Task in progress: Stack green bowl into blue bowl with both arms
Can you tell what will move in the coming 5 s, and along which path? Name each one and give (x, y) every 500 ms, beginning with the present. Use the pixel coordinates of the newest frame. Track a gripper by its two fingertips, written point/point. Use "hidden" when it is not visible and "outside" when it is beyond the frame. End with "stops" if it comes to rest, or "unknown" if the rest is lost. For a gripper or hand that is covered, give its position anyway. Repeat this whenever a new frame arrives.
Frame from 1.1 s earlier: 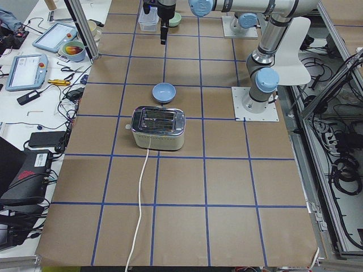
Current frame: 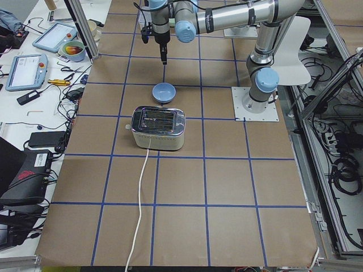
blue bowl: (164, 92) (164, 92) (164, 92) (164, 85) (164, 74) (166, 67) (167, 60) (169, 54) stops
green bowl: hidden hidden (172, 19) (172, 19) (172, 19) (170, 15) (169, 11) (168, 8) (168, 14) (167, 21) (169, 36)
left gripper: (164, 65)/(164, 61) (167, 80)/(166, 76) (169, 92)/(168, 88) (168, 83)/(167, 80) (166, 71)/(165, 69) (168, 63)/(167, 61) (170, 56)/(169, 53) (171, 50)/(171, 47) (166, 52)/(166, 49) (162, 54)/(162, 51) (166, 51)/(167, 47)
right gripper: outside outside (173, 8)/(172, 6) (173, 14)/(173, 12) (174, 16)/(173, 15) (172, 12)/(172, 11) (171, 8)/(170, 6) (170, 5)/(169, 4) (169, 11)/(169, 9) (169, 17)/(169, 15) (170, 32)/(170, 30)

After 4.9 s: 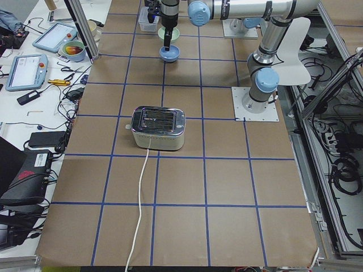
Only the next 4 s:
green bowl: (168, 35) (169, 41) (169, 48) stops
right gripper: (170, 31)/(170, 29) (171, 37)/(170, 34) (171, 42)/(171, 40) outside outside outside outside outside outside

